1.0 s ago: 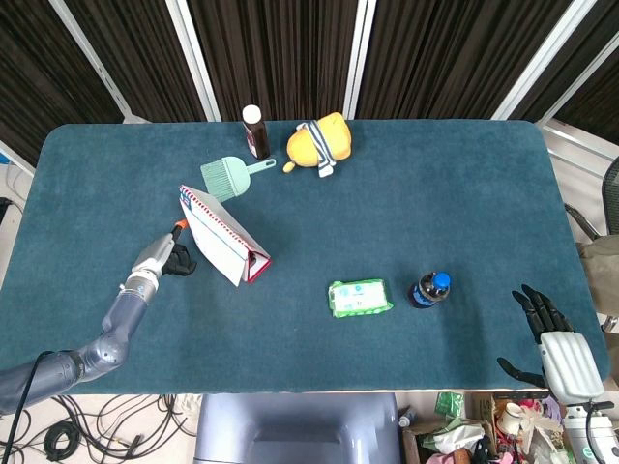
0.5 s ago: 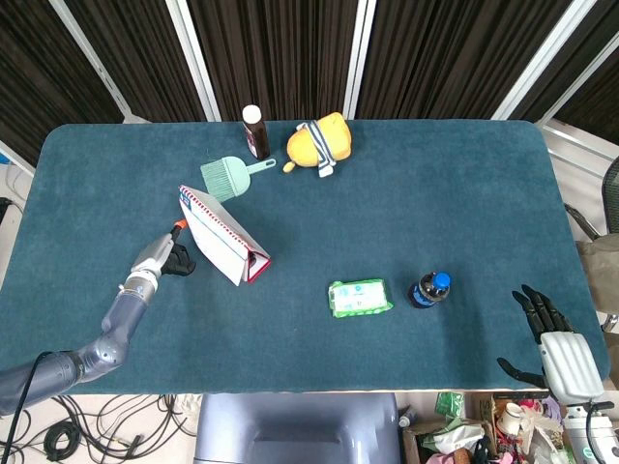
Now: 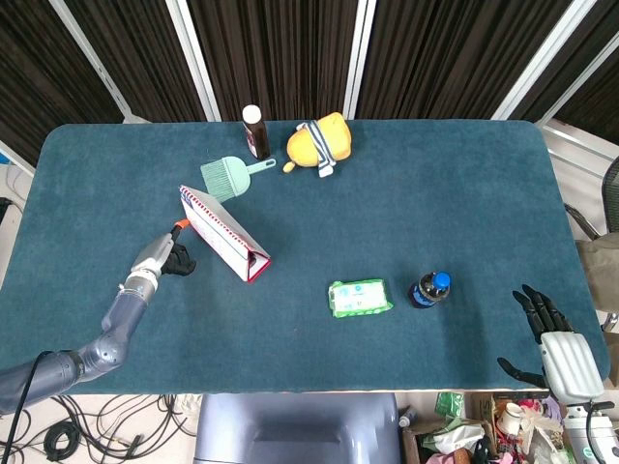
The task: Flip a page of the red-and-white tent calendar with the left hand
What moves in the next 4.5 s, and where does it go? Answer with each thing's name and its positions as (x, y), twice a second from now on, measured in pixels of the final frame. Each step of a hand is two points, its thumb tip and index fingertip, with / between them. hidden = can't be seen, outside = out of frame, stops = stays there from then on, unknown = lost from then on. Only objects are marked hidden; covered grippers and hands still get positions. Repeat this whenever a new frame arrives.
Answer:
red-and-white tent calendar: (224, 234) (225, 234) (225, 233) (225, 234) (225, 234) (225, 235) (225, 234) (228, 231) (234, 227) (236, 227)
left robot hand: (195, 261)/(189, 222) (195, 260)/(188, 221) (198, 259)/(189, 220) (200, 261)/(191, 220) (201, 262)/(192, 222) (203, 270)/(196, 228) (203, 274)/(201, 238) (204, 266)/(207, 229) (207, 253)/(217, 199) (191, 264)/(203, 198)

